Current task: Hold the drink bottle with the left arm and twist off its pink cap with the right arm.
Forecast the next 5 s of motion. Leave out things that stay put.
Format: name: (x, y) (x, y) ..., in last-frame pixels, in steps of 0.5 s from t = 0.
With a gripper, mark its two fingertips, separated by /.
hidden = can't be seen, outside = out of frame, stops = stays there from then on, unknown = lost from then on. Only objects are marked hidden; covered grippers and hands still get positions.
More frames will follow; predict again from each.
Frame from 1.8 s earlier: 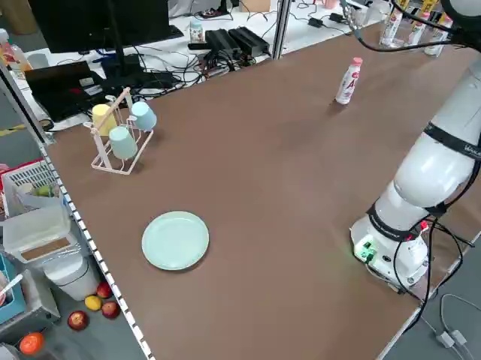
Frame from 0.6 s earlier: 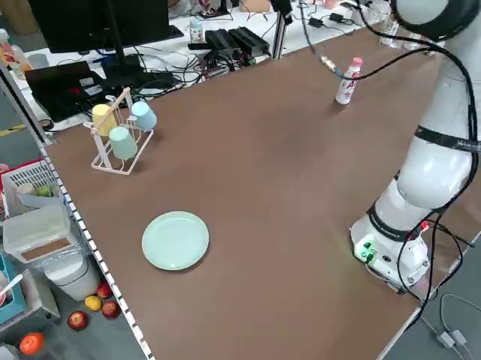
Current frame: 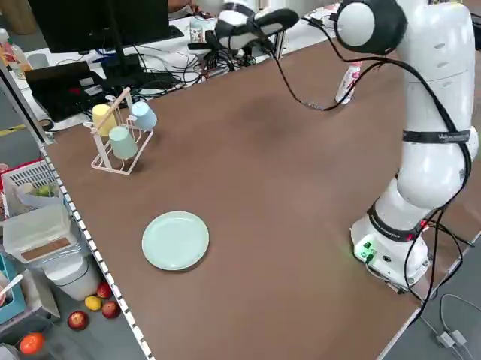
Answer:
left gripper: (269, 49)/(248, 39) (286, 56)/(265, 44) (303, 63)/(282, 49) (318, 71)/(297, 56) (331, 80)/(310, 63) (337, 83)/(317, 67) (344, 87)/(324, 71) (349, 90)/(330, 74) (352, 91)/(333, 76) (355, 93)/(336, 77) (356, 93)/(337, 78)

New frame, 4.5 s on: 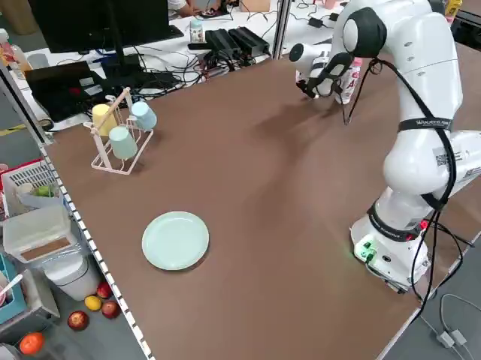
left gripper: (355, 93)/(336, 77) (356, 93)/(337, 78) (356, 94)/(337, 78) (356, 94)/(337, 78) (357, 93)/(339, 79) (357, 92)/(341, 80) (356, 92)/(342, 81) stops

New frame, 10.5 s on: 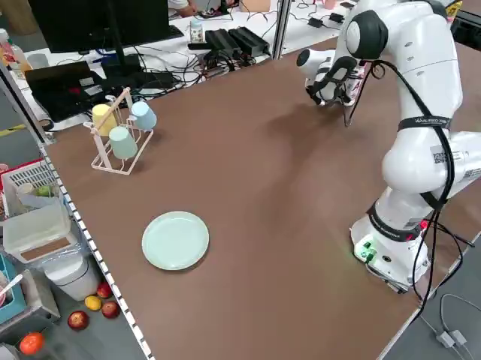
left gripper: (357, 93)/(345, 85) (357, 93)/(345, 85) (357, 93)/(345, 85) (357, 93)/(345, 85) (357, 94)/(345, 85) (357, 95)/(345, 84) (356, 99)/(345, 83) (355, 102)/(345, 82) (355, 103)/(345, 81) stops

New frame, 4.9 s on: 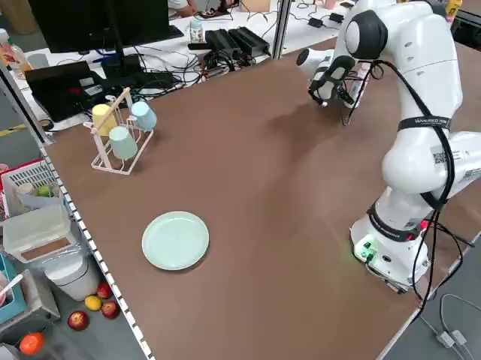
left gripper: (356, 106)/(344, 80) (354, 107)/(343, 81) (353, 108)/(342, 82) (351, 109)/(340, 83) (346, 104)/(334, 79) (338, 98)/(324, 76) (326, 92)/(311, 71) (313, 85)/(297, 67) (289, 81)/(271, 65) (265, 77)/(246, 64) (251, 56)/(232, 51)

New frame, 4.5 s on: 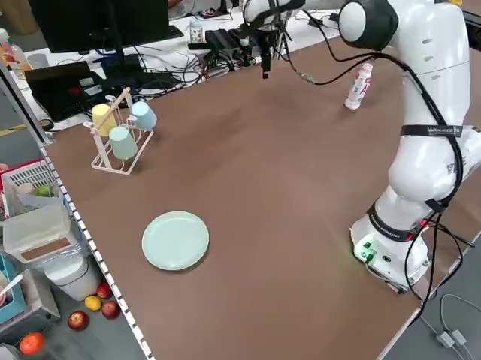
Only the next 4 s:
left gripper: (265, 77)/(246, 64) (251, 56)/(232, 51) (238, 35)/(219, 39) (229, 22)/(211, 31) outside outside outside outside outside

